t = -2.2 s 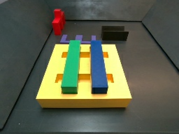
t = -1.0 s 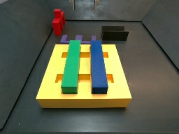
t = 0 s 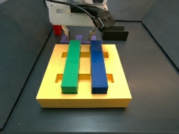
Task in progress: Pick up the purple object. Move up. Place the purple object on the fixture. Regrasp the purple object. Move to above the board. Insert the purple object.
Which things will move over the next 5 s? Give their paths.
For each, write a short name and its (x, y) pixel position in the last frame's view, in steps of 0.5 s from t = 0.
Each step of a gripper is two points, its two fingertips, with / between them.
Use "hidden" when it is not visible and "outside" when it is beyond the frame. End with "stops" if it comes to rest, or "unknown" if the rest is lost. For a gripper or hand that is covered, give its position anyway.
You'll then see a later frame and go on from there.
purple three-pronged block: (78, 42) (78, 42) (78, 42) (78, 41) (78, 39) (79, 38) (79, 35) (79, 29) (87, 22) (97, 14) (107, 6)
robot gripper: (69, 41)/(90, 41) (67, 45)/(88, 45) (66, 47)/(86, 48) (70, 45)/(84, 46) (74, 44)/(82, 44) (74, 42)/(83, 43) (74, 40)/(83, 41) (74, 35)/(83, 35) (82, 26)/(92, 27) (93, 15)/(103, 16) (103, 3)/(114, 4)

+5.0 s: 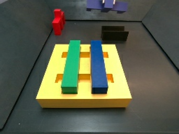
purple three-pronged block: (107, 6) (111, 12) (115, 21) (116, 25) (117, 27) (115, 28) stops
robot gripper: (103, 3)/(114, 4) (109, 11)/(118, 12) (113, 20)/(122, 20) (114, 23)/(123, 24) (114, 24)/(123, 25) (107, 23)/(126, 24) (110, 20)/(130, 20) (110, 20)/(130, 20) (109, 19)/(128, 19) (110, 19)/(129, 19) (110, 21)/(129, 20)

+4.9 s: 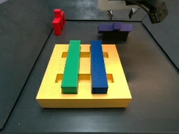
purple three-pronged block: (115, 28) (115, 28) (115, 28) (115, 28) (115, 28) (115, 28) (114, 27) (114, 27) (113, 22) (116, 8) hidden
robot gripper: (111, 20)/(130, 19) (109, 25)/(128, 24) (107, 24)/(125, 24) (109, 26)/(126, 26) (108, 27)/(125, 27) (110, 27)/(123, 27) (112, 26)/(120, 26) (111, 25)/(120, 26) (112, 20)/(120, 21) (115, 4)/(124, 6) outside

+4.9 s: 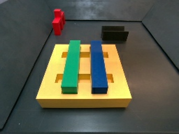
purple three-pronged block: hidden hidden hidden (87, 0) (88, 6) (88, 28) (89, 49) (86, 51) (82, 54) (81, 57) (82, 62)
robot gripper: outside outside outside outside outside outside (80, 40)/(99, 39) (77, 43)/(95, 42) (73, 46)/(92, 45) (72, 49)/(90, 49) (73, 55)/(91, 54)

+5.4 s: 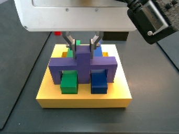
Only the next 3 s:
purple three-pronged block: (83, 66) (84, 65) (84, 65) (84, 65) (82, 65) (83, 67) (85, 70)
robot gripper: (74, 59)/(92, 59) (75, 58)/(93, 58) (76, 58)/(93, 58) (75, 58)/(92, 58) (73, 58)/(91, 58) (74, 60)/(92, 60) (77, 63)/(94, 63)

